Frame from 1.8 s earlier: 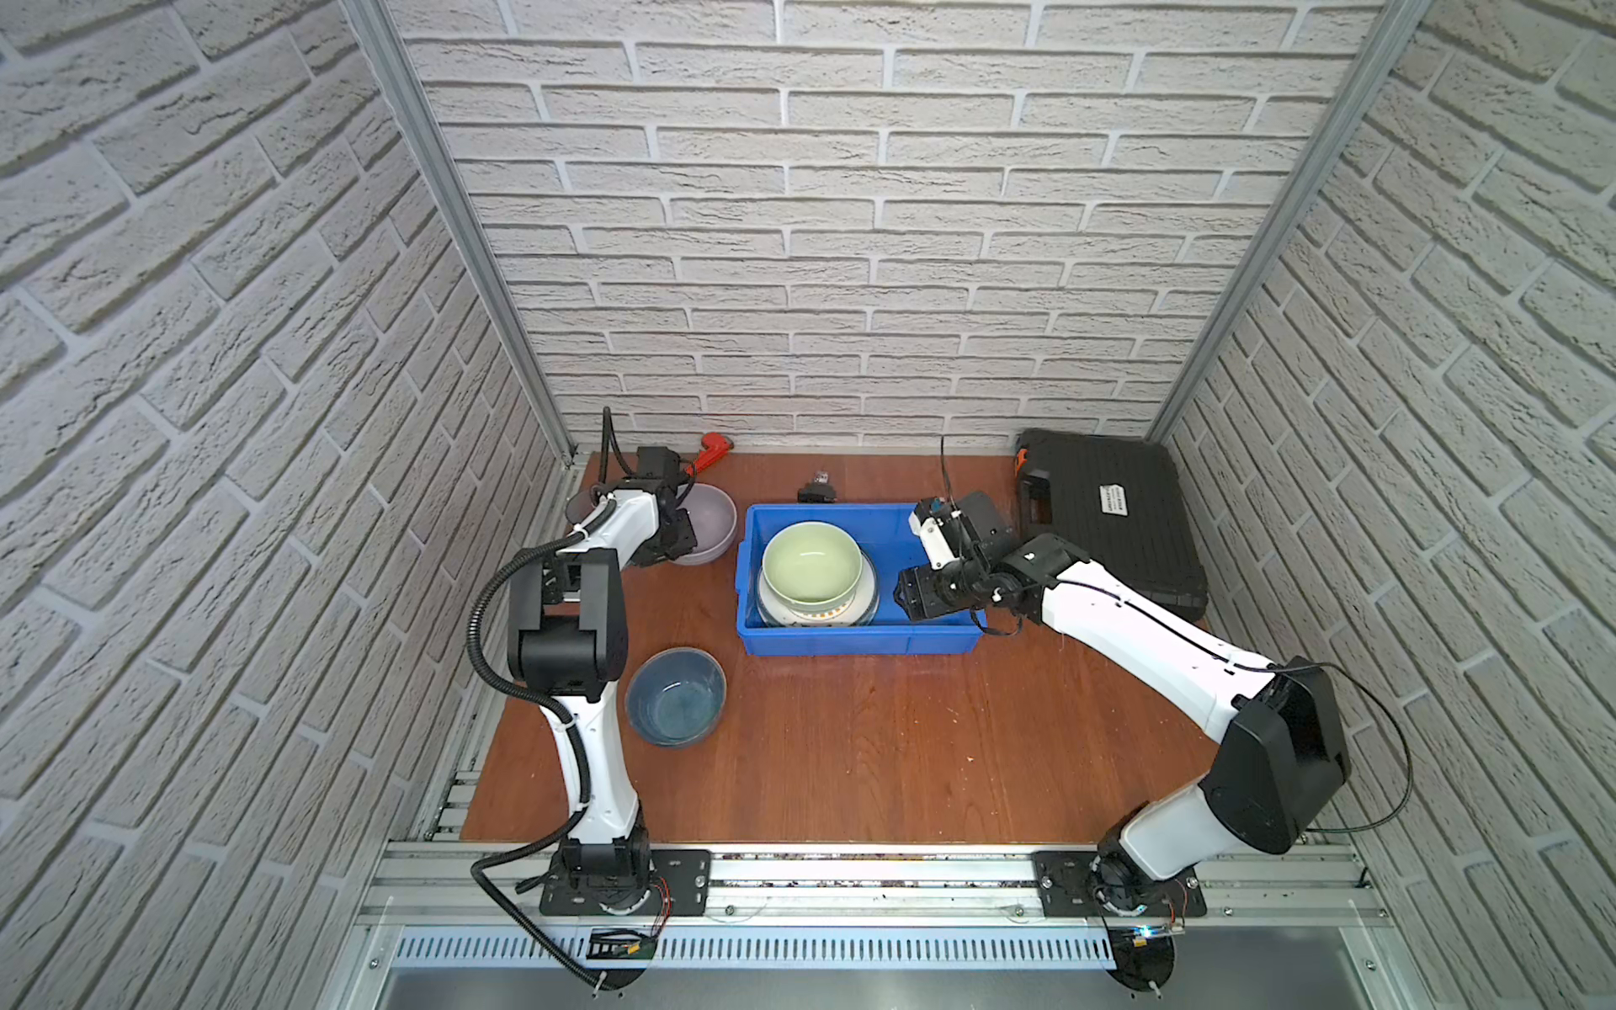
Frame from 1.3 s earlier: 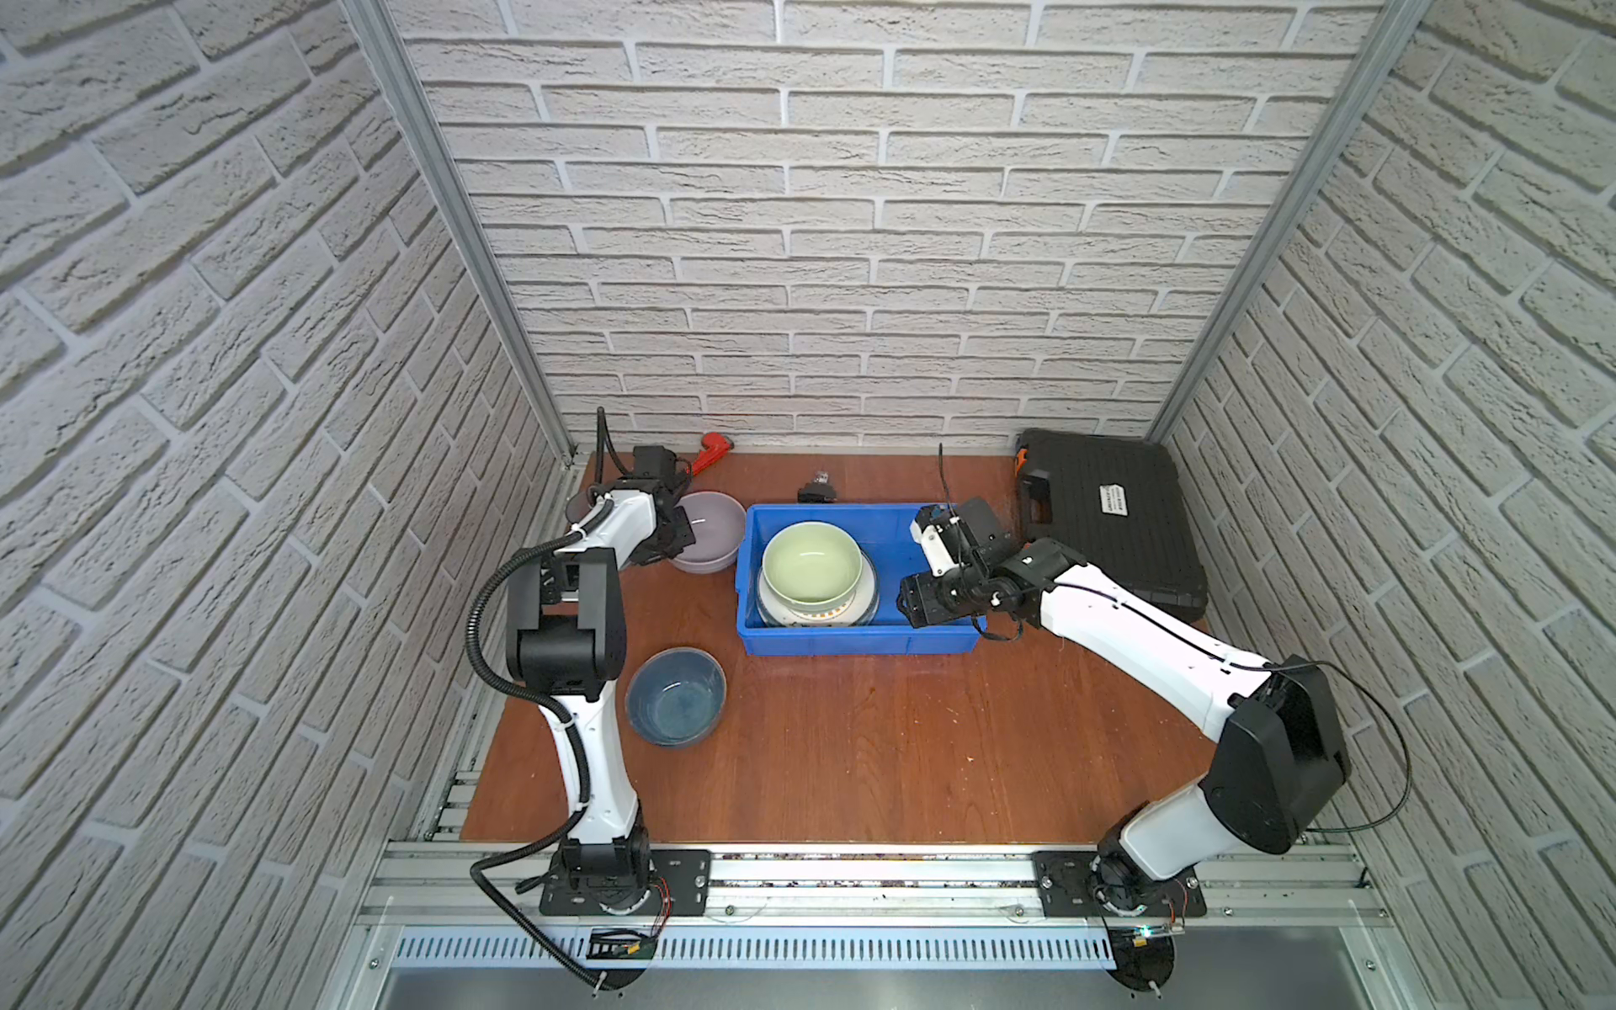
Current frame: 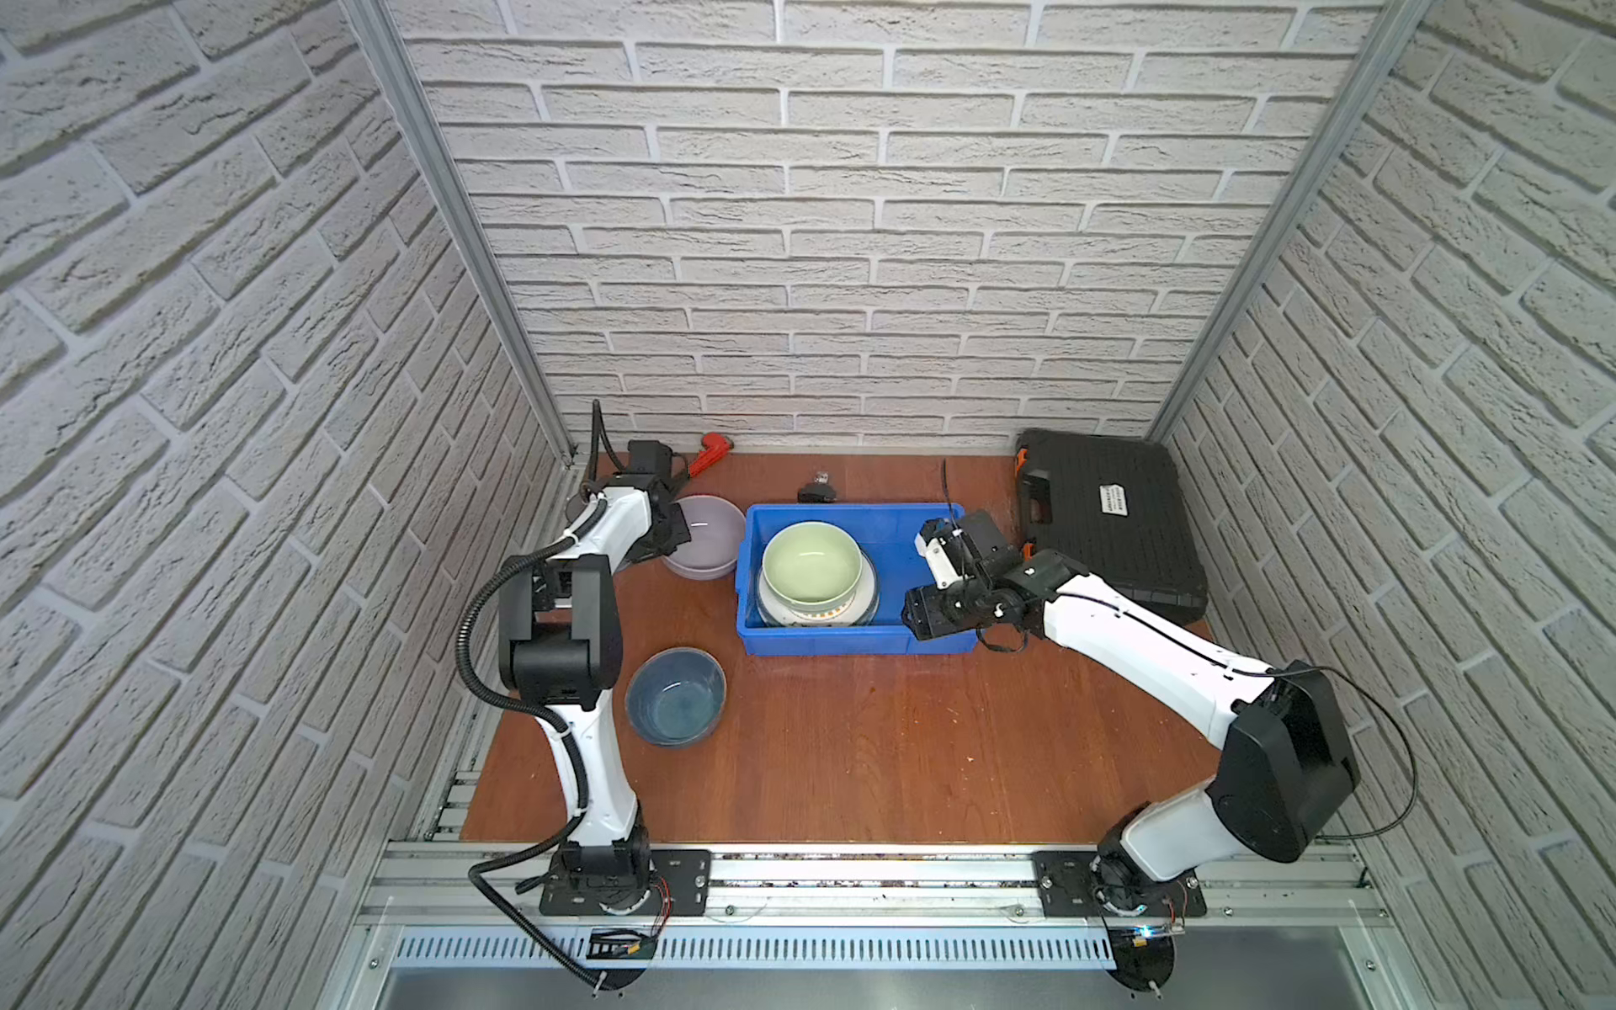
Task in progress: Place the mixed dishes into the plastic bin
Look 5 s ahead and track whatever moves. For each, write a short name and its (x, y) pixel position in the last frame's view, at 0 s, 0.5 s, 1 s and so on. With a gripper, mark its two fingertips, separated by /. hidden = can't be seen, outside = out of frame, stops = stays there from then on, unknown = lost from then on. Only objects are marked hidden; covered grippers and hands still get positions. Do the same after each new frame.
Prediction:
lavender bowl: (704, 535) (702, 513) (699, 502) (746, 505) (792, 507) (823, 521) (831, 535) (828, 547) (825, 559) stops
robot's left gripper: (658, 547)/(662, 546) (650, 523)/(653, 522) (650, 510)/(653, 508) (669, 485)/(673, 484) (738, 510)/(742, 510) (778, 513)/(782, 513) (786, 519)/(790, 519) (785, 531)/(789, 532) (782, 546)/(785, 547) stops
robot's right gripper: (905, 617)/(944, 608) (904, 620)/(942, 611) (903, 618)/(941, 610) (910, 623)/(948, 615) (926, 631)/(964, 622) stops

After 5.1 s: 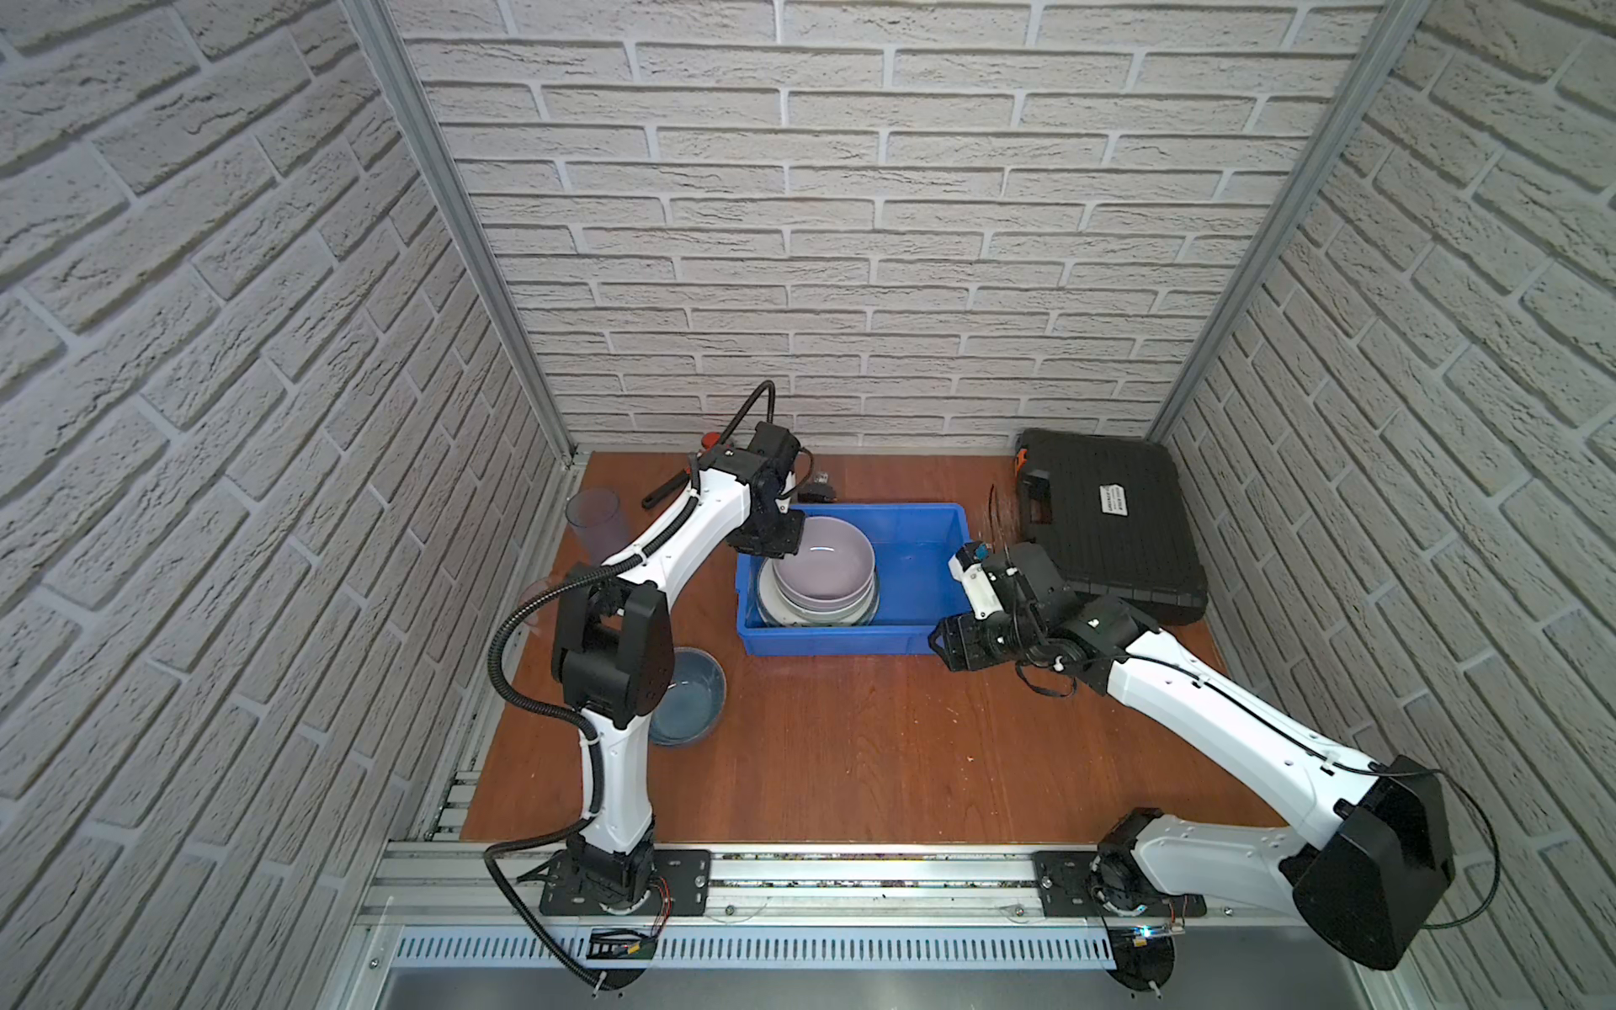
dark blue bowl: (677, 694) (677, 694) (677, 694) (677, 694) (677, 694) (677, 694) (677, 694) (677, 694) (678, 690) (681, 681) (677, 646)
robot's left gripper: (777, 551)/(784, 552) (776, 553)/(784, 554) (768, 549)/(791, 550) (733, 538)/(763, 535) (624, 660)/(682, 640) (614, 735)/(664, 699) (624, 744)/(661, 707) (637, 744)/(663, 717) (647, 738)/(653, 731) (643, 728)/(648, 723) (627, 684)/(632, 680)

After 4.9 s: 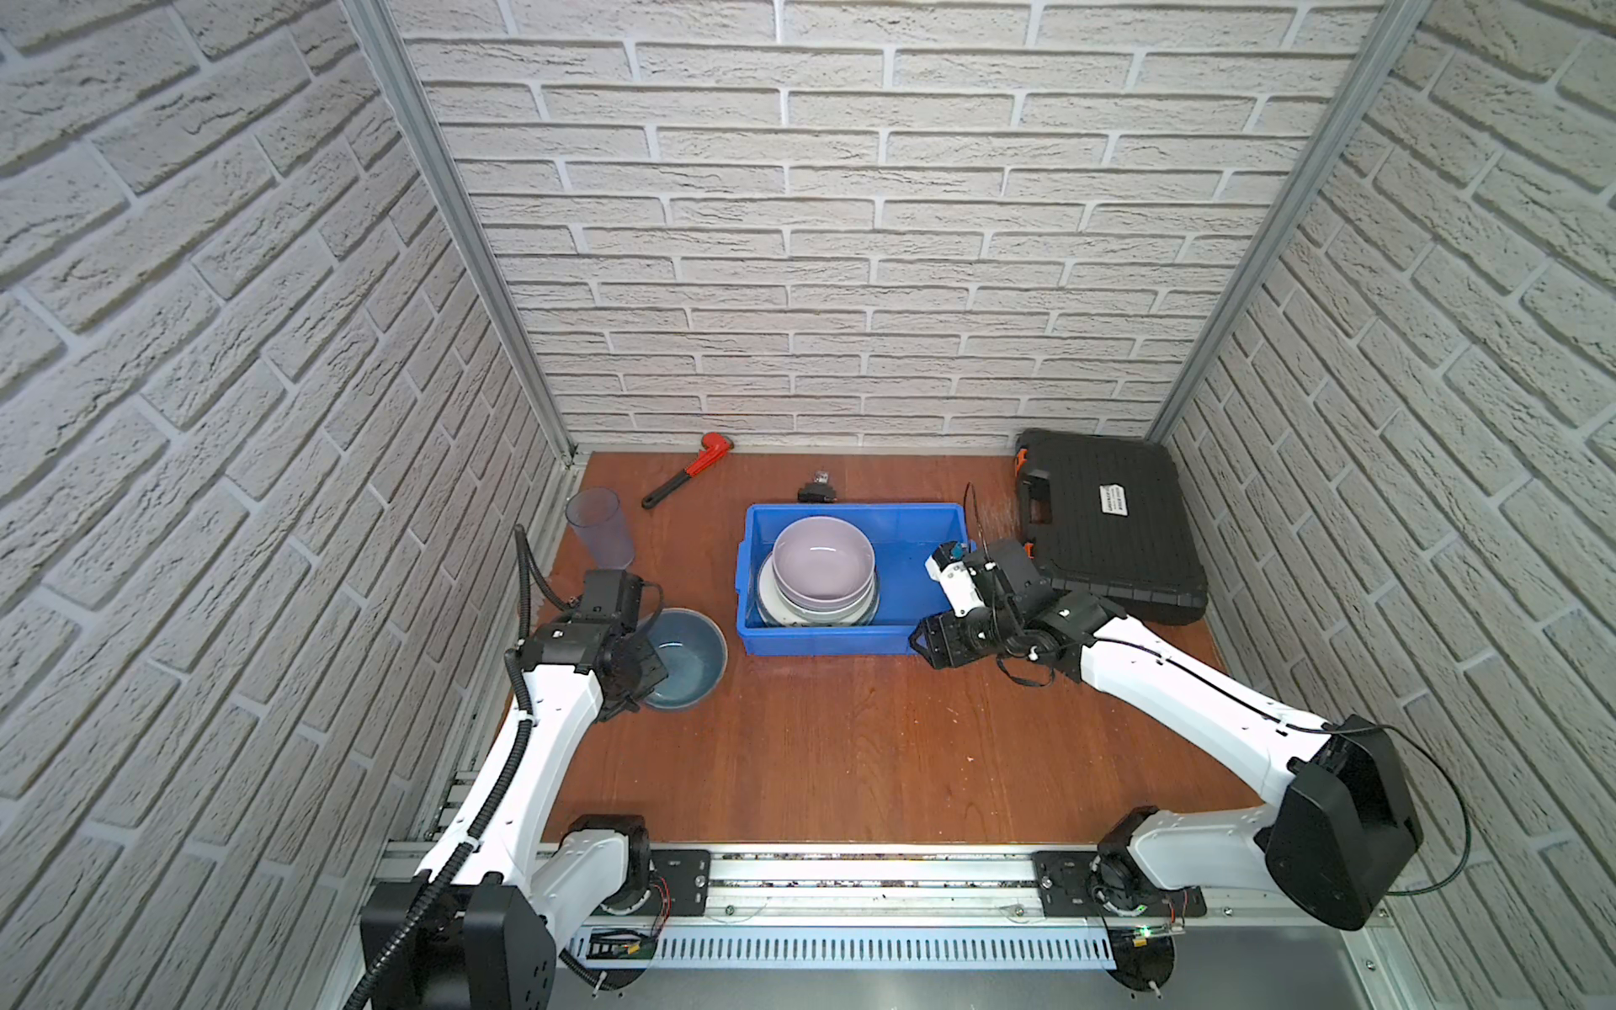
dark blue bowl: (677, 656) (679, 603) (736, 550) (785, 515) (812, 531) (838, 548) (831, 550) stops
robot's left gripper: (629, 691)/(634, 687) (632, 631)/(637, 628) (671, 562)/(676, 559) (754, 523)/(760, 521) (793, 534)/(798, 533) (799, 550)/(804, 550) (793, 551)/(799, 551) stops

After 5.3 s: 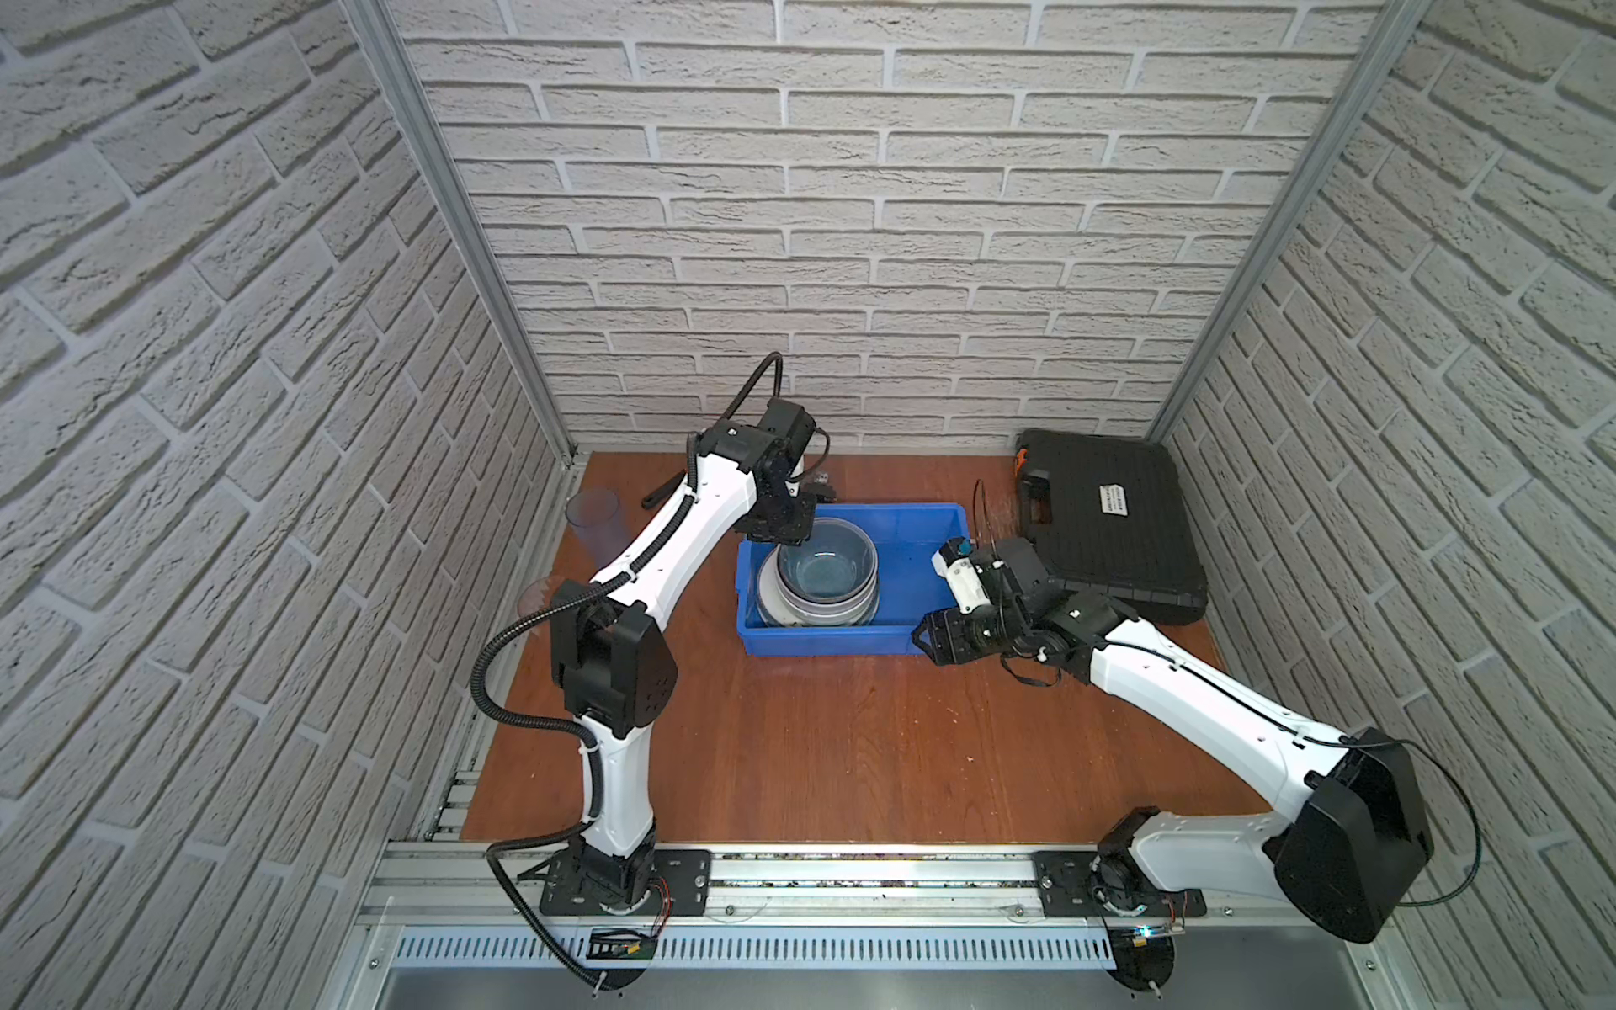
translucent pink cup: (561, 624) (561, 624) (561, 624) (561, 624) (561, 624) (561, 624) (561, 624) (571, 622) (596, 607) (644, 547) (718, 515)
robot's left gripper: (780, 538)/(799, 539) (720, 537)/(746, 536) (614, 570)/(645, 559) (524, 605)/(554, 586) (513, 614)/(540, 596) (510, 622)/(536, 606) (522, 637)/(538, 626) (538, 634)/(541, 632) (564, 625)/(566, 623) (604, 567)/(607, 566) (687, 518)/(690, 517)
robot's right gripper: (915, 637)/(951, 628) (913, 635)/(949, 625) (912, 627)/(949, 617) (918, 628)/(955, 615) (922, 616)/(959, 601) (924, 619)/(962, 605) (924, 619)/(962, 605) (923, 618)/(961, 605) (917, 617)/(954, 604) (896, 597)/(928, 584) (827, 556)/(856, 536)

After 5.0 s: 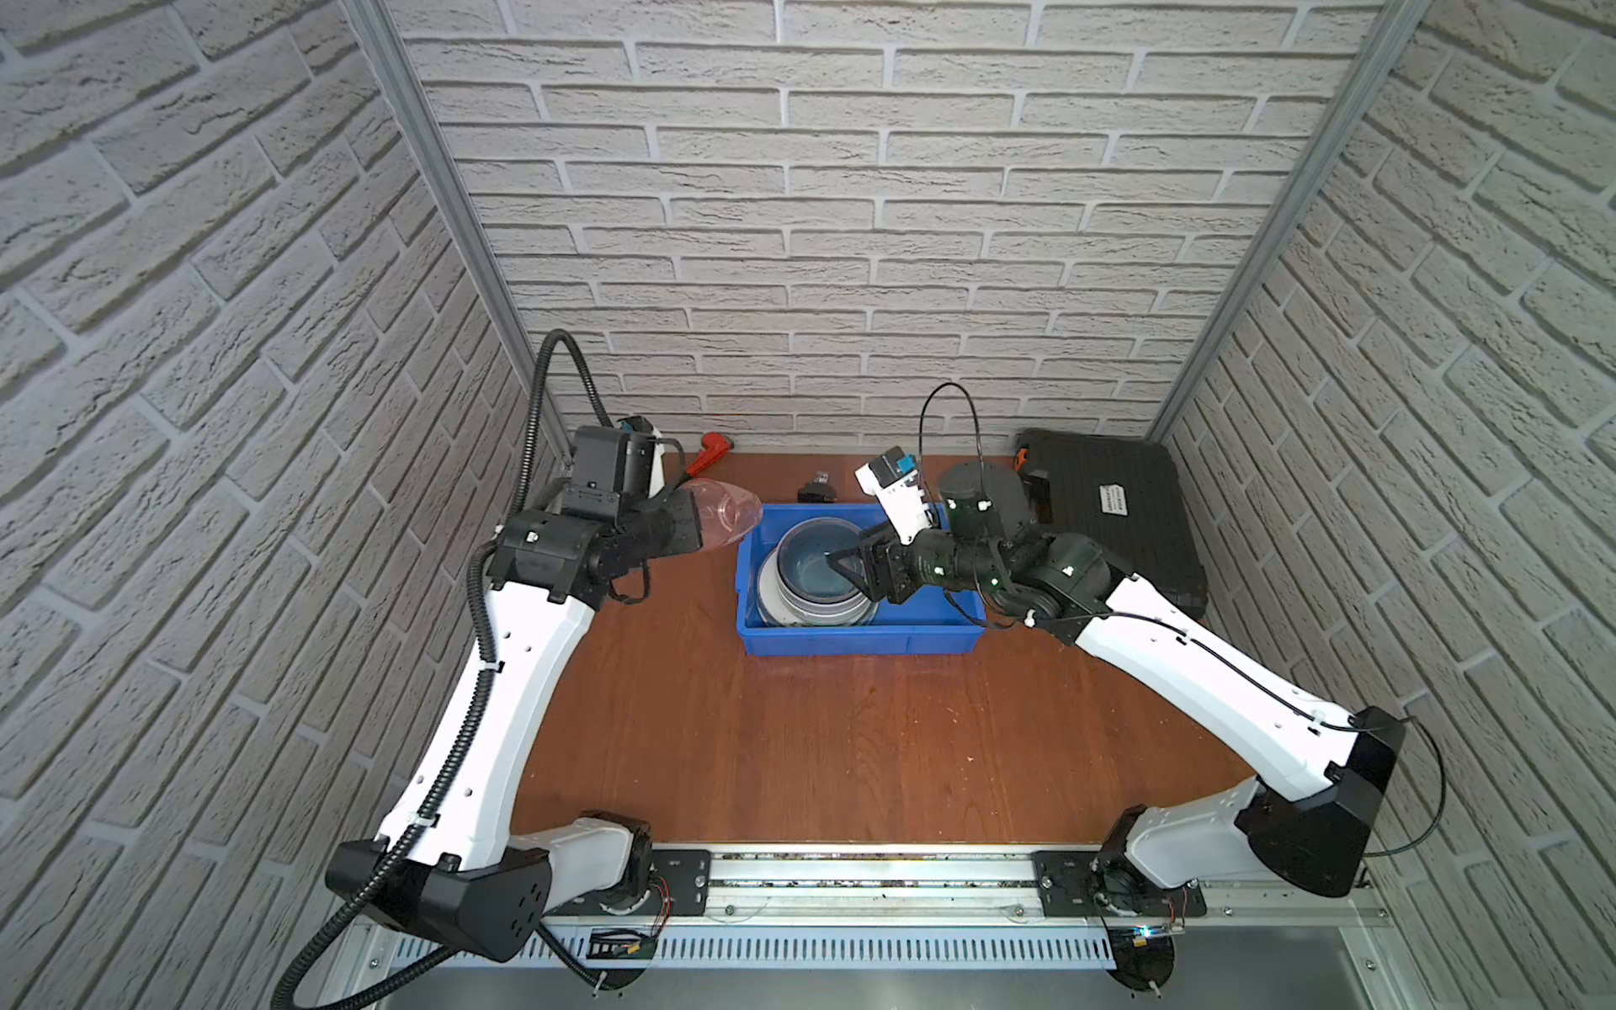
translucent pink cup: (712, 515) (793, 520) (829, 526) (833, 529) (835, 533) (839, 540) (843, 547) (905, 508) (919, 513) (930, 522) (937, 533)
robot's left gripper: (681, 518)/(684, 518) (765, 510)/(768, 510) (786, 507)/(789, 507) (794, 510)/(797, 510) (794, 512)/(801, 513) (811, 517)/(825, 520) (783, 528)/(808, 532) (721, 549)/(767, 553) (680, 571)/(736, 573) (663, 586)/(721, 586) (653, 593)/(713, 592)
robot's right gripper: (830, 560)/(860, 540) (810, 530)/(840, 512) (825, 515)/(854, 505) (833, 506)/(852, 502) (837, 510)/(848, 508) (840, 533)/(844, 532) (859, 535)/(863, 534) (935, 498)/(939, 497) (949, 492)/(952, 491) (958, 504)/(961, 503) (962, 515)/(964, 514)

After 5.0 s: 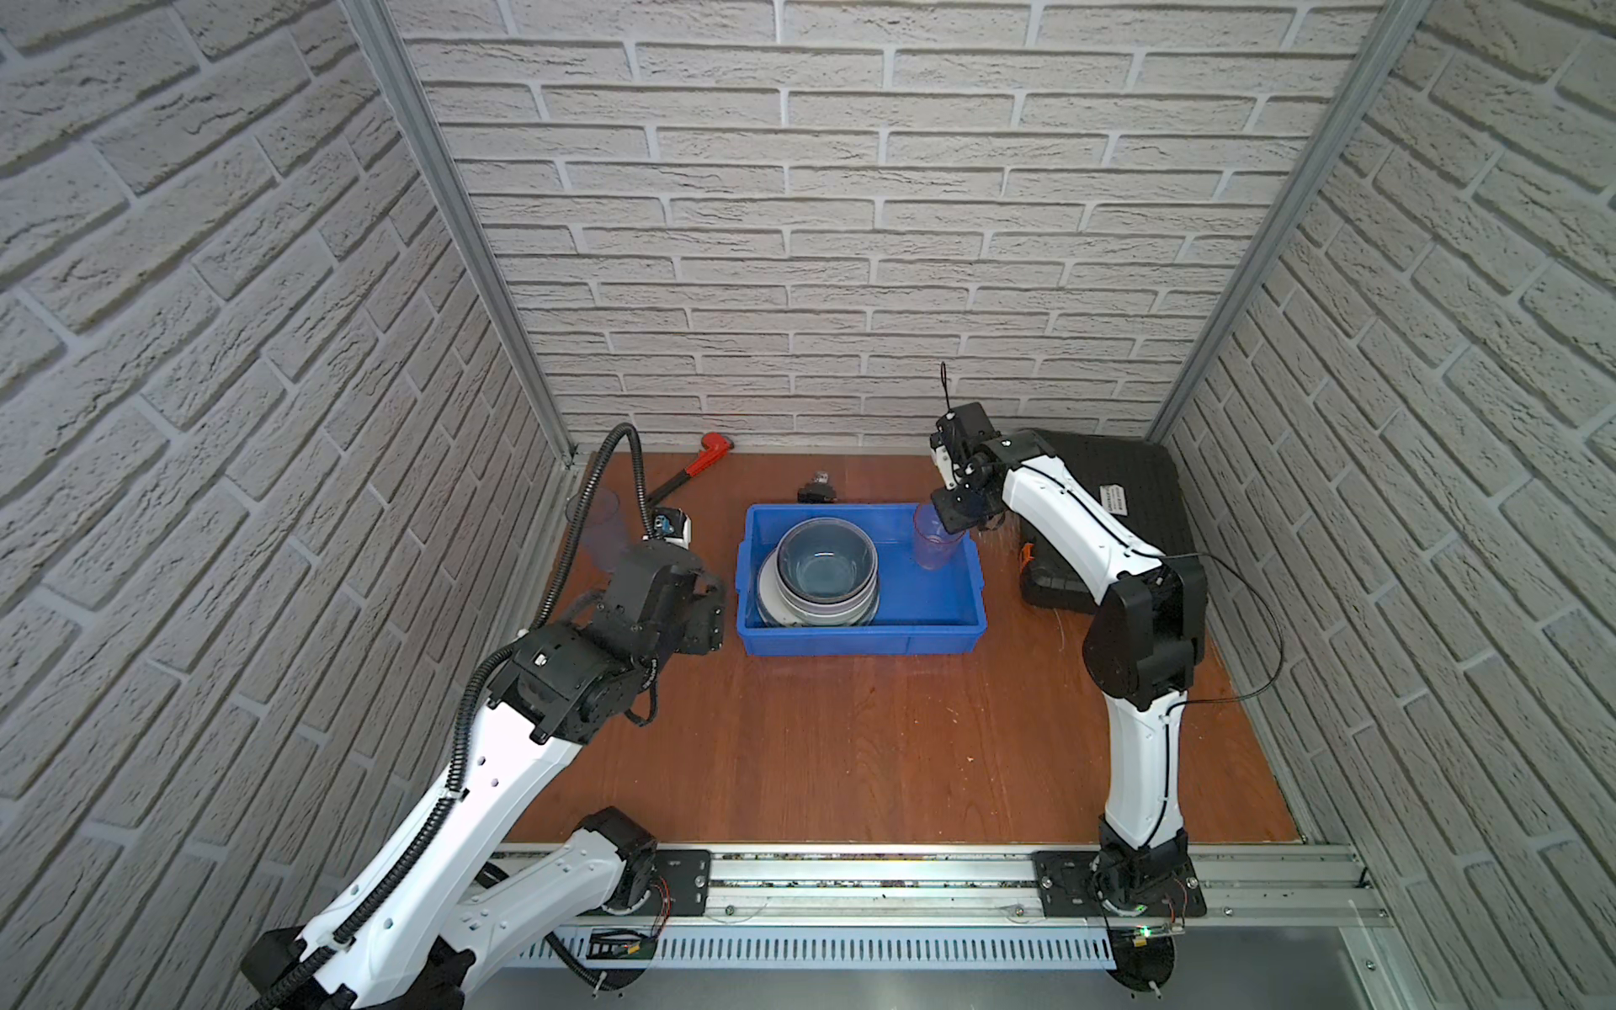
robot's left gripper: (653, 593)/(713, 592) (655, 592)/(715, 591) (653, 597)/(713, 596) (643, 601)/(701, 594) (558, 574)/(607, 550) (542, 537)/(579, 521) (550, 504)/(573, 496) (556, 514)/(577, 507) (565, 521)/(572, 519) (572, 524)/(575, 523) (598, 492)/(601, 491)
robot's right gripper: (962, 515)/(964, 514) (961, 512)/(967, 510) (951, 514)/(972, 509) (966, 472)/(996, 467) (935, 525)/(964, 515) (908, 569)/(933, 553) (905, 595)/(927, 578) (904, 605)/(926, 588) (904, 606)/(926, 590) (907, 607)/(928, 591) (889, 604)/(912, 583)

